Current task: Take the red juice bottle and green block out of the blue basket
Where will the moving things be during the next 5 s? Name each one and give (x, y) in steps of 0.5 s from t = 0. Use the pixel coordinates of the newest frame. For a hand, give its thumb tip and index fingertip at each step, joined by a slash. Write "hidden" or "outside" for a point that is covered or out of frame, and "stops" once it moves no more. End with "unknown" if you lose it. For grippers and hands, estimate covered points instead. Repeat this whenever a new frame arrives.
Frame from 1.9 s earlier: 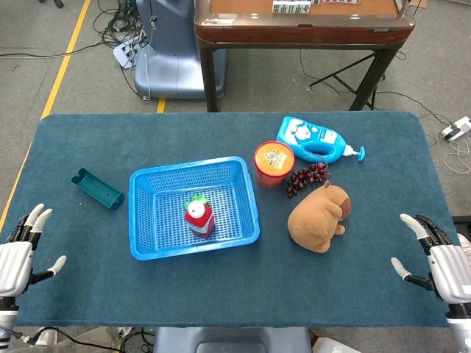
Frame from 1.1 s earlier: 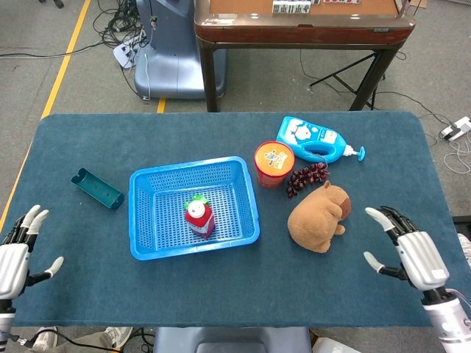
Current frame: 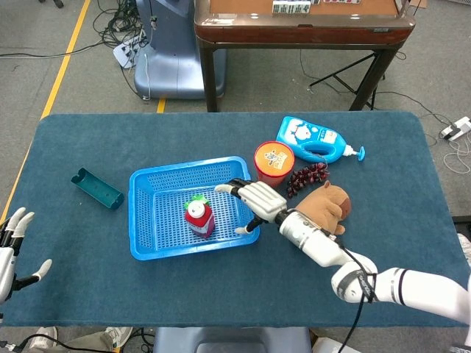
red juice bottle: (199, 219) (199, 219) (198, 217) (194, 205) (243, 177) (317, 169) (361, 173) (368, 178) (373, 179) stops
left robot hand: (51, 260)/(34, 213) (48, 260)/(30, 214) (45, 262)/(26, 215) (43, 261)/(23, 214) (45, 259)/(26, 213) (50, 260)/(33, 214) (54, 262)/(38, 215) (54, 263)/(39, 216) (53, 263)/(37, 216) (52, 263)/(35, 216) (56, 264)/(40, 217)
right robot hand: (235, 230)/(215, 189) (215, 227)/(196, 191) (201, 227)/(190, 195) (192, 217)/(184, 190) (243, 193)/(235, 160) (316, 185)/(312, 152) (358, 185)/(359, 155) (367, 185)/(369, 154) (376, 185)/(376, 140) (347, 181)/(344, 134) (278, 212)/(259, 169)

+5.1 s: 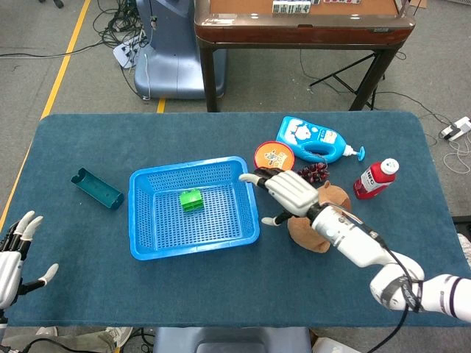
green block: (191, 200) (191, 200) (191, 200) (191, 200) (192, 205) (195, 205) (220, 189) (277, 189) (270, 190) (264, 200) (261, 204)
left robot hand: (57, 265)/(42, 217) (54, 265)/(38, 217) (47, 267)/(30, 219) (44, 268)/(26, 221) (41, 269)/(23, 222) (38, 269)/(18, 223) (40, 268)/(21, 221) (47, 268)/(29, 221) (45, 269)/(27, 222) (51, 267)/(35, 219) (57, 263)/(43, 216)
right robot hand: (263, 220)/(240, 177) (217, 224)/(193, 185) (200, 218)/(179, 183) (199, 218)/(181, 186) (198, 214)/(184, 192) (198, 210)/(185, 193) (222, 193)/(210, 174) (278, 193)/(266, 172) (272, 186)/(255, 157) (299, 191)/(288, 152) (353, 215)/(350, 175)

